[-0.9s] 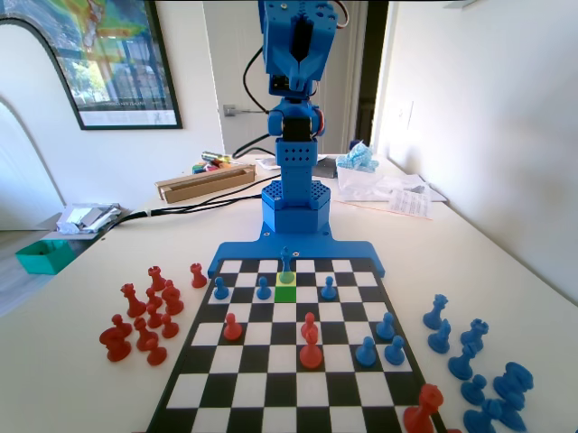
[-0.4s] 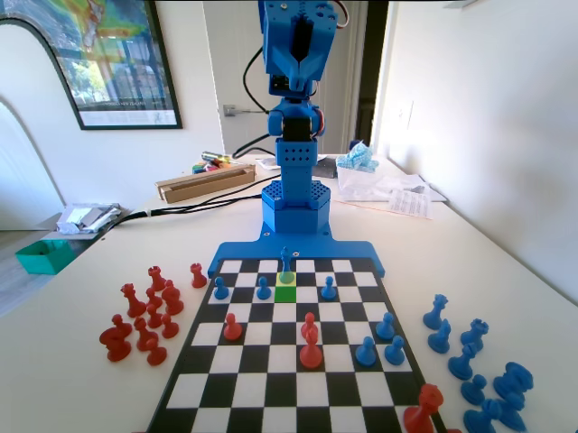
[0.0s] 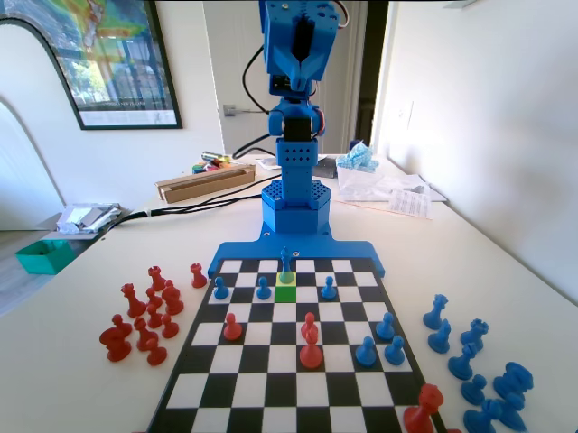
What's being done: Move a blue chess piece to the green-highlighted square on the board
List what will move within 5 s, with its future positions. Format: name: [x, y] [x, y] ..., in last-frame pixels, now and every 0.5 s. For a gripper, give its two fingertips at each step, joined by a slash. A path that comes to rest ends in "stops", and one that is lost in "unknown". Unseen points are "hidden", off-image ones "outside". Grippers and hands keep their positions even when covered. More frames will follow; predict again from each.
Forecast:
gripper: [291, 110]/[291, 110] [295, 108]/[295, 108] [308, 109]/[308, 109] [291, 165]/[294, 164] [282, 231]/[293, 223] [289, 258]/[299, 250] [288, 272]/[297, 264] [286, 280]/[295, 271] [286, 282]/[290, 277] [283, 278]/[286, 276] [282, 286]/[285, 284]

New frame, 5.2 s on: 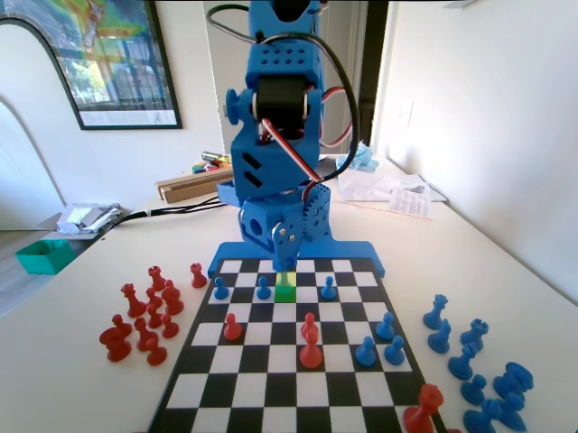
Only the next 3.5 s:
gripper: [281, 293]/[285, 290] [281, 300]/[285, 297] [282, 297]/[296, 287] [283, 261]/[297, 254] [278, 121]/[278, 121] [289, 108]/[289, 108] stops

